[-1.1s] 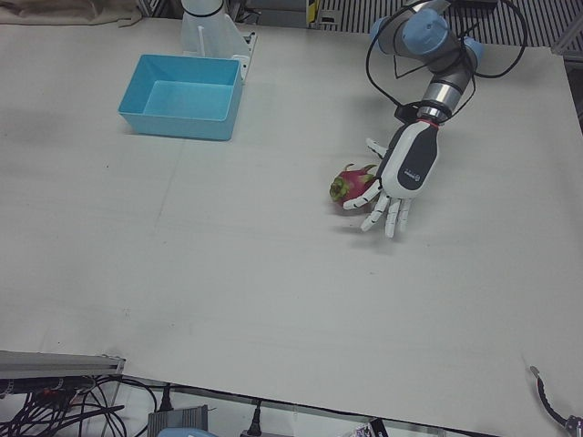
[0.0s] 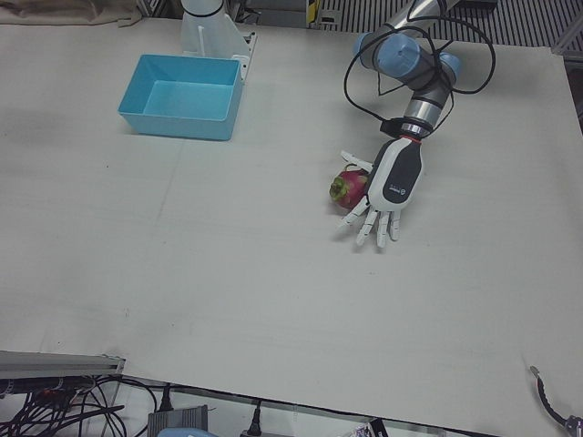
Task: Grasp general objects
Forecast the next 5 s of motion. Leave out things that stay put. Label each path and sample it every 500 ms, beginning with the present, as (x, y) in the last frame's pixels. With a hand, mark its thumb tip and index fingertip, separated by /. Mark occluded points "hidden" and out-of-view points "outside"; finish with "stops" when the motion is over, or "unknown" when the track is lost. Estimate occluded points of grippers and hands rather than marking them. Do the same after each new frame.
pink dragon fruit: (353, 187) (353, 187) (353, 187) (353, 187) (353, 187) (355, 181) (357, 175) (345, 163) (330, 149) (313, 135) (252, 88)
five-fingered robot hand: (343, 153)/(339, 227) (342, 151)/(334, 224) (341, 152)/(338, 220) (341, 152)/(342, 217) (341, 153)/(345, 213) (339, 164)/(350, 206) (337, 175)/(355, 199) (328, 168)/(347, 188) (316, 159)/(337, 177) (302, 147)/(324, 165) (232, 96)/(251, 118)

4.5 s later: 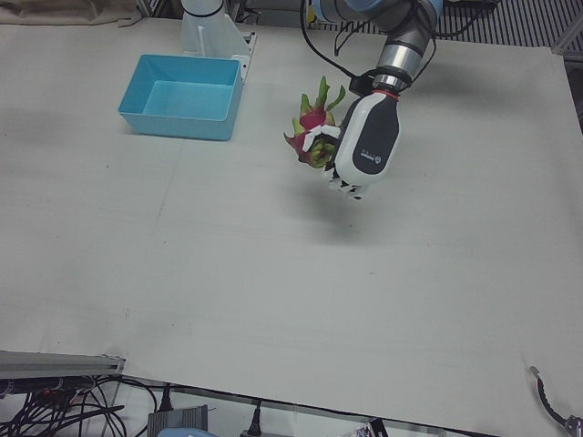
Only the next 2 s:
pink dragon fruit: (316, 137) (255, 90) (203, 51) (188, 40) (174, 29)
five-fingered robot hand: (305, 149)/(327, 167) (235, 98)/(254, 120) (176, 55)/(194, 81) (162, 44)/(178, 70) (148, 32)/(163, 59)

